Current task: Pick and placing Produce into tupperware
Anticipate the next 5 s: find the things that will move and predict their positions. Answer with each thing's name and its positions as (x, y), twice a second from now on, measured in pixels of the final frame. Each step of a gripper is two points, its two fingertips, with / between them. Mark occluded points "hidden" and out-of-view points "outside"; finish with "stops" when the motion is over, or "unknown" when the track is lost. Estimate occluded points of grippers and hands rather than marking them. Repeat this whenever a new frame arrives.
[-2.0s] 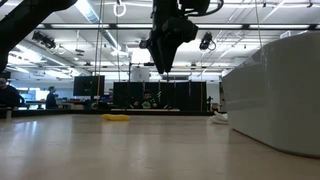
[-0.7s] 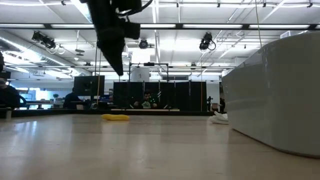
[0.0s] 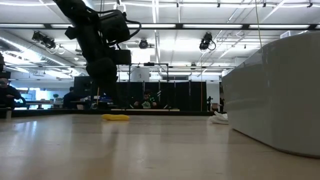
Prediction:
yellow toy vegetable: (115, 118) (116, 118) (116, 118) (115, 118) (115, 118) (128, 103) (184, 40) (238, 33) hidden hidden hidden
robot's left gripper: (118, 103)/(117, 103) (111, 110)/(111, 110) (113, 115)/(113, 116) (119, 113)/(111, 117) (118, 118)/(110, 121) (126, 117)/(126, 117) (179, 34)/(179, 34) (243, 26)/(244, 25) (275, 73)/(278, 71) (254, 47)/(257, 42) (186, 28)/(185, 24)

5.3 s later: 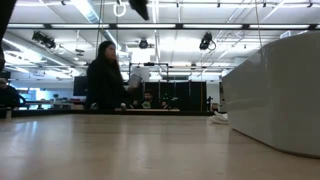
robot's left gripper: (148, 21)/(147, 17) outside (60, 33)/(58, 26) (71, 31)/(69, 25) (81, 51)/(80, 46) (81, 68)/(80, 64) (80, 75)/(77, 73) stops
robot's right gripper: outside outside (225, 3)/(228, 11) (240, 33)/(239, 43) (246, 42)/(244, 54) (246, 46)/(244, 56) stops

